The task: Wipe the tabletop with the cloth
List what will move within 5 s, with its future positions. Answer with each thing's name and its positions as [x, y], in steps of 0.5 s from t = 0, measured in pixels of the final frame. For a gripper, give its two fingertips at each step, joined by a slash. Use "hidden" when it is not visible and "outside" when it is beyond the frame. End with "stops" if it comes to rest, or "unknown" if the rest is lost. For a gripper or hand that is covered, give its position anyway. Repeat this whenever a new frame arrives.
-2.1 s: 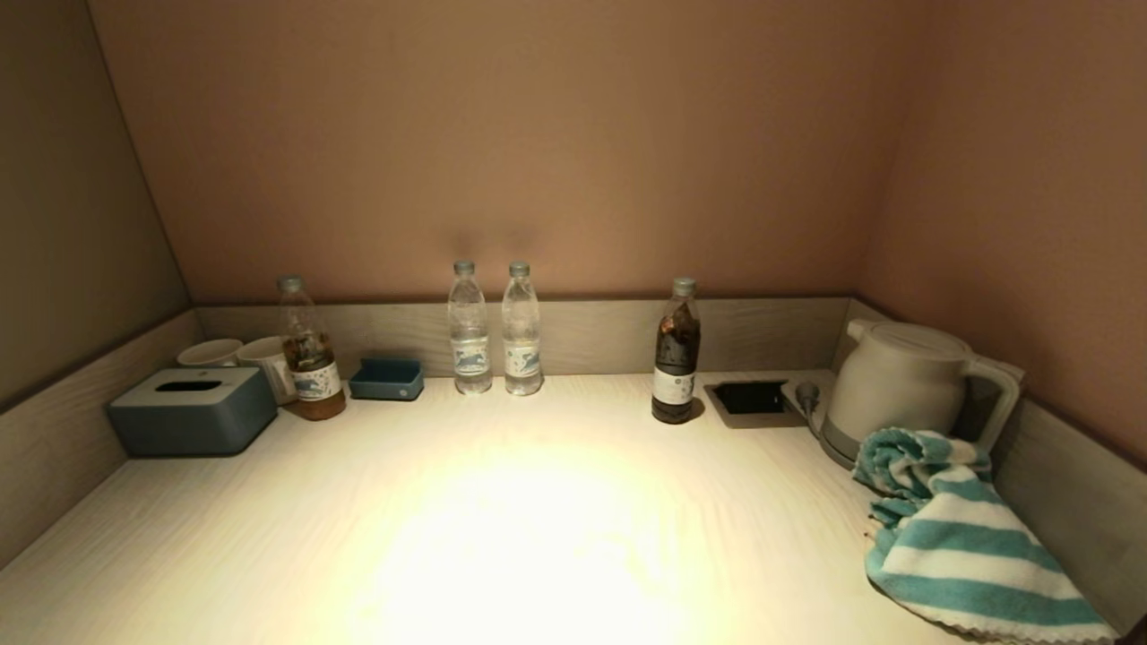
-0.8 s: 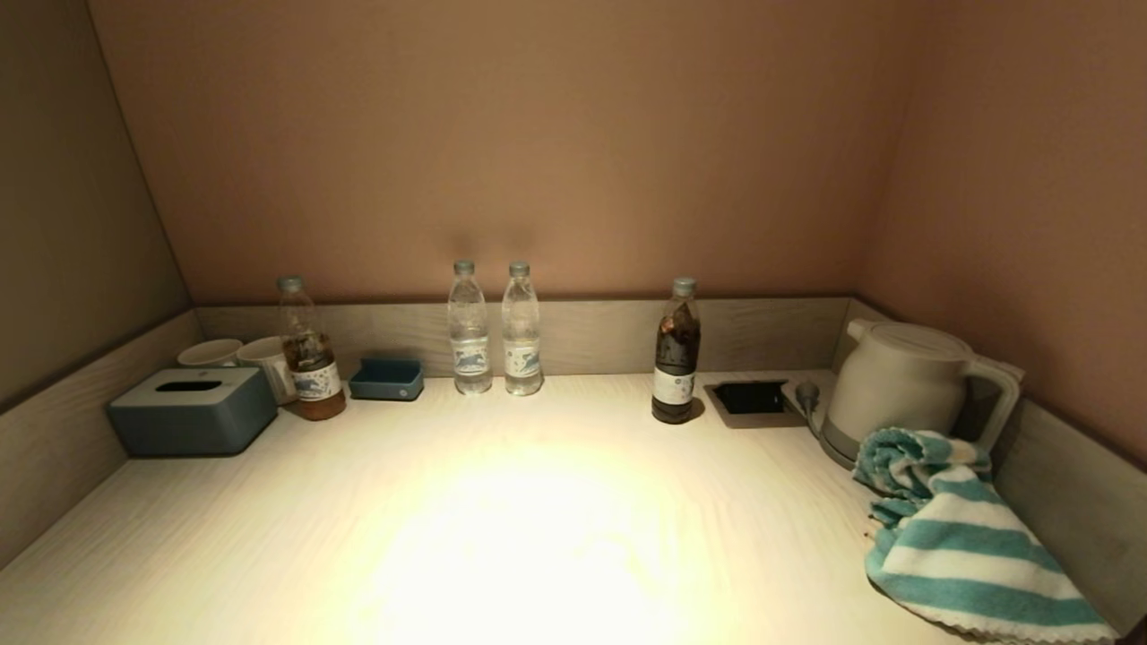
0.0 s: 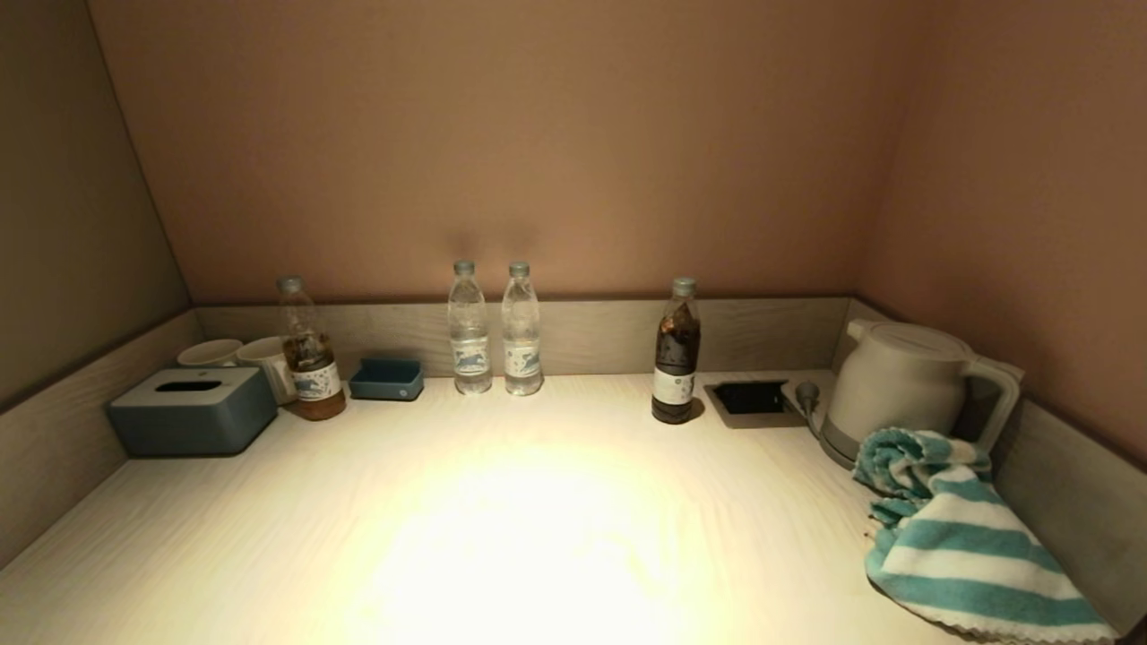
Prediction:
teal and white striped cloth: [964, 541] [964, 541] [964, 541] [964, 541] [964, 541] [964, 541] [964, 541] [964, 542] [952, 531] [931, 511] [867, 470]
robot's right gripper: outside [1009, 396]/[1010, 396] [957, 438]/[958, 438] [922, 478]/[940, 482] [897, 466]/[969, 484] [887, 459]/[983, 482] [876, 472]/[978, 497] [899, 492]/[948, 504] [921, 495]/[921, 495] [936, 428]/[937, 428] [914, 365]/[914, 365]

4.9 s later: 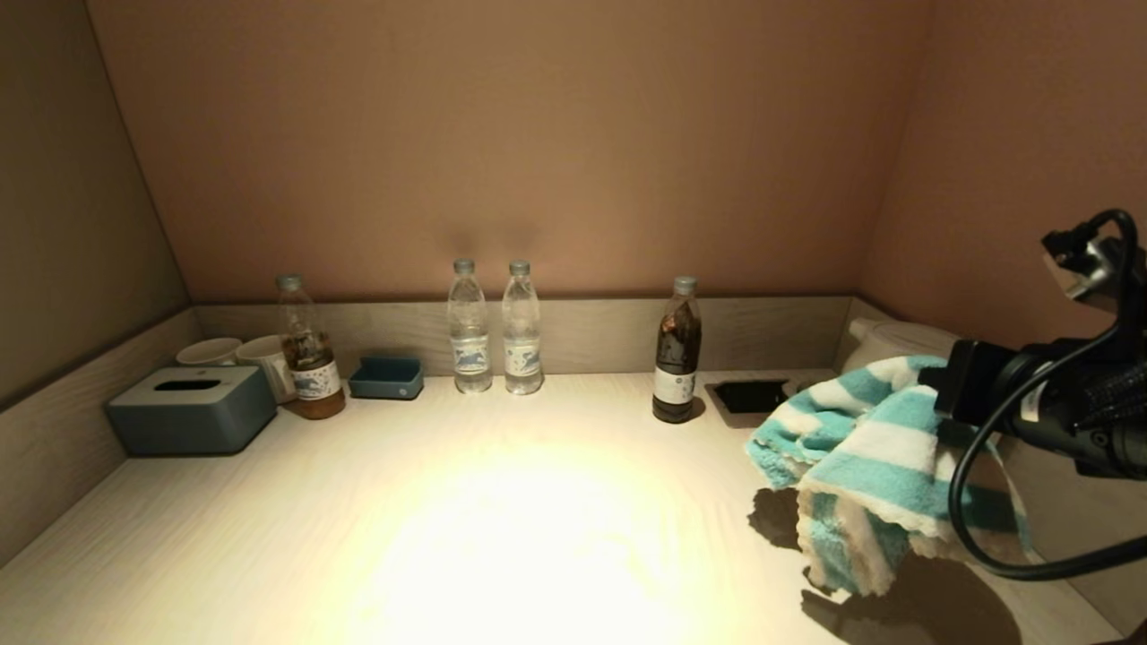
teal and white striped cloth: [876, 466] [806, 494] [788, 530] [780, 544] [781, 549] [781, 554] [781, 557] [777, 553] [768, 546] [761, 541] [757, 545]
robot's right gripper: [915, 368]/[916, 369] [834, 373]/[835, 373] [800, 430]/[800, 430] [799, 444]/[799, 444] [798, 458]/[799, 458] [805, 472]/[806, 472] [808, 473]/[808, 473] [801, 462]/[802, 462] [777, 448]/[778, 448] [761, 440]/[761, 440] [744, 455]/[744, 455]

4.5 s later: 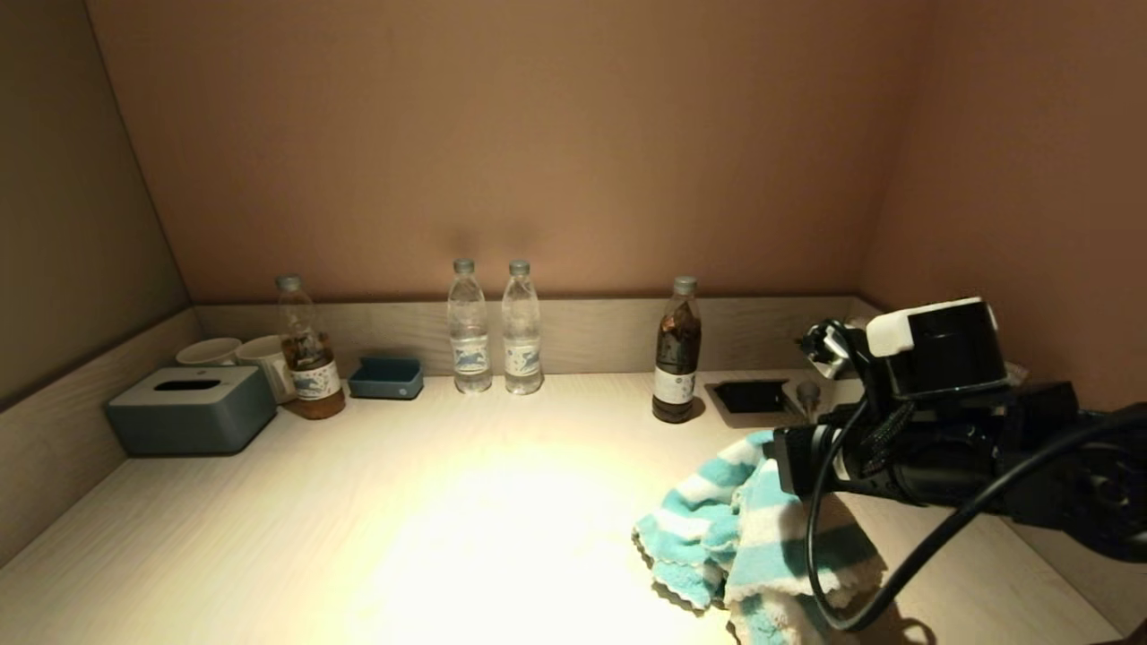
teal and white striped cloth: [762, 541] [757, 545] [753, 548] [749, 552] [747, 552] [747, 553] [747, 553] [743, 551] [711, 545] [677, 542] [642, 539]
robot's right gripper: [762, 441]/[763, 441] [745, 453]/[745, 453] [736, 488]/[736, 488] [743, 503]/[744, 503] [747, 515]/[748, 515] [748, 524]/[749, 524] [750, 529]/[750, 529] [734, 522]/[735, 522] [694, 505]/[694, 505] [664, 505]/[665, 505] [632, 498]/[632, 498]

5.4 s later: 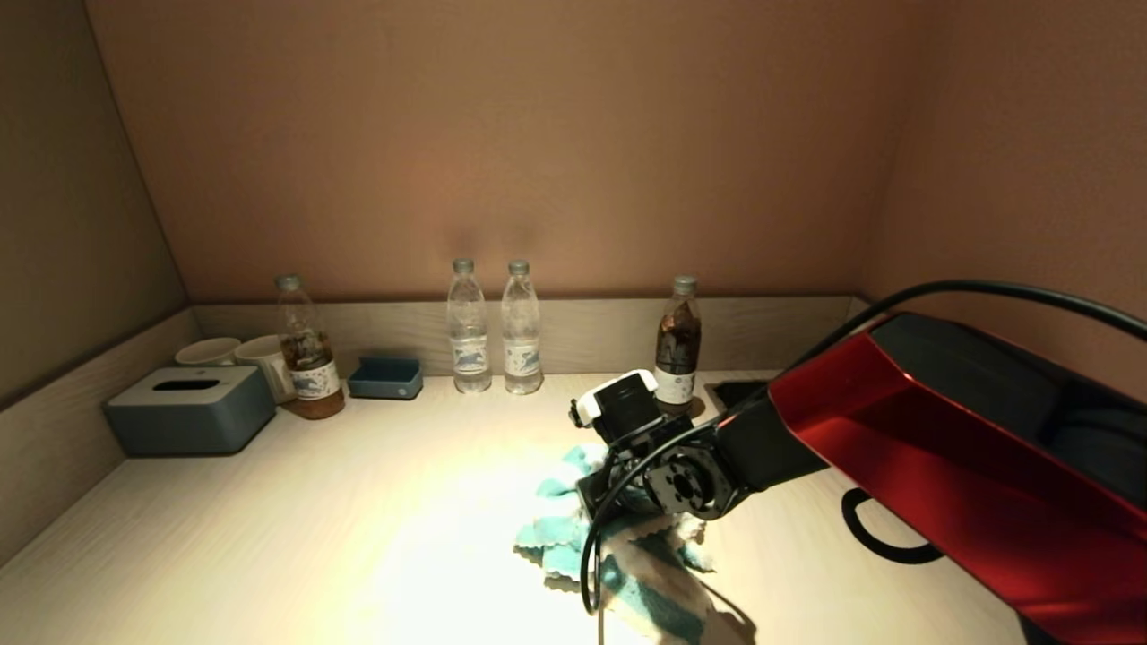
teal and white striped cloth: [613, 536] [573, 529] [532, 536] [508, 548] [484, 561] [497, 550] [511, 532] [526, 513] [522, 516] [509, 529] [496, 543]
robot's right gripper: [597, 486]/[598, 486] [553, 478]/[553, 478] [485, 498]/[485, 498] [450, 523]/[450, 523] [422, 549]/[422, 548] [448, 550]/[449, 550] [491, 511]/[492, 510] [496, 490]/[496, 490] [491, 513]/[492, 513] [447, 545]/[448, 545] [428, 548]/[429, 547]

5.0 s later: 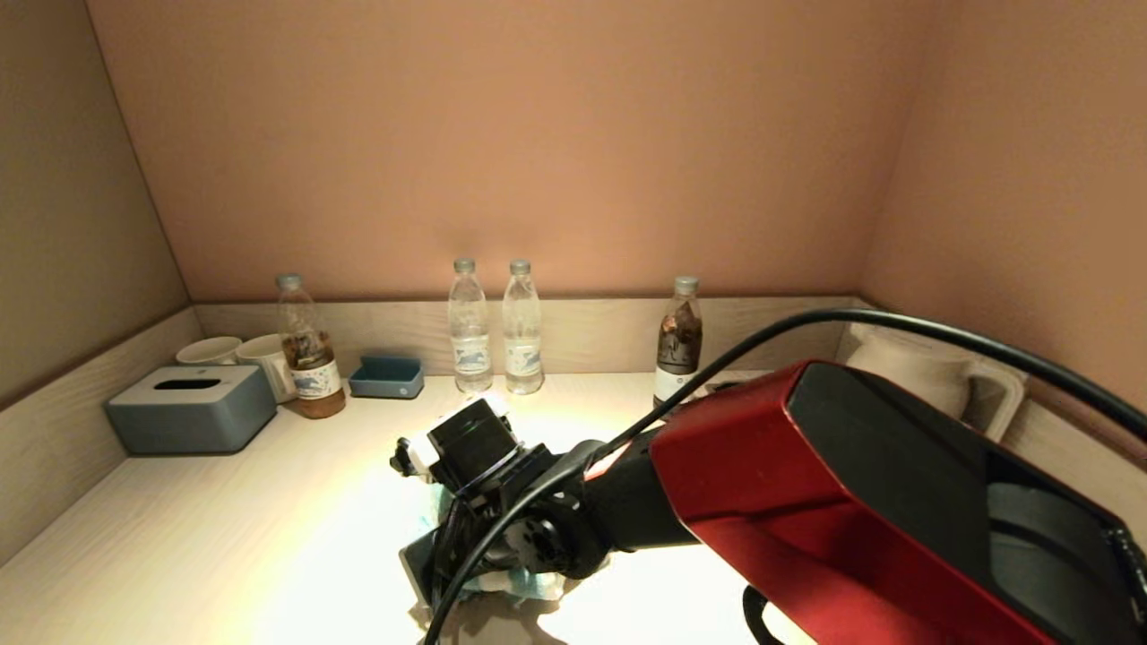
teal and white striped cloth: [496, 543] [521, 521] [543, 519] [587, 545] [657, 574] [691, 569] [690, 565] [649, 563] [608, 561] [574, 555] [534, 532]
robot's right gripper: [428, 548]/[429, 547] [473, 500]/[474, 500] [524, 496]/[525, 496] [581, 541]/[581, 541] [680, 581]/[680, 581] [776, 566]/[776, 566] [747, 552]/[748, 552] [660, 527]/[661, 527] [579, 503]/[579, 503] [534, 494]/[535, 493] [500, 431]/[500, 431]

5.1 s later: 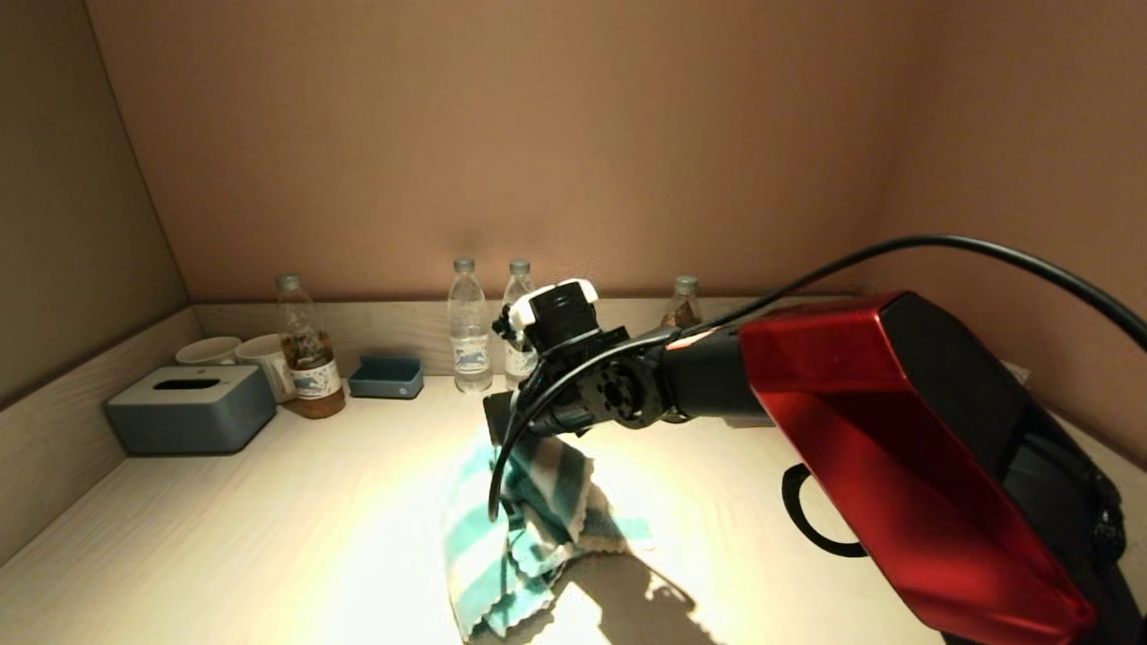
teal and white striped cloth: [529, 529] [510, 503] [495, 517] [480, 533] [480, 542] [481, 549] [534, 577] [614, 574] [655, 553] [660, 538] [620, 536]
robot's right gripper: [497, 418]/[497, 418] [491, 386]/[492, 386] [443, 464]/[444, 464] [438, 498]/[438, 498] [446, 527]/[447, 526] [455, 561]/[456, 561] [502, 585]/[503, 585] [620, 582]/[621, 581] [652, 499]/[653, 499] [583, 461]/[584, 461] [467, 429]/[467, 429]

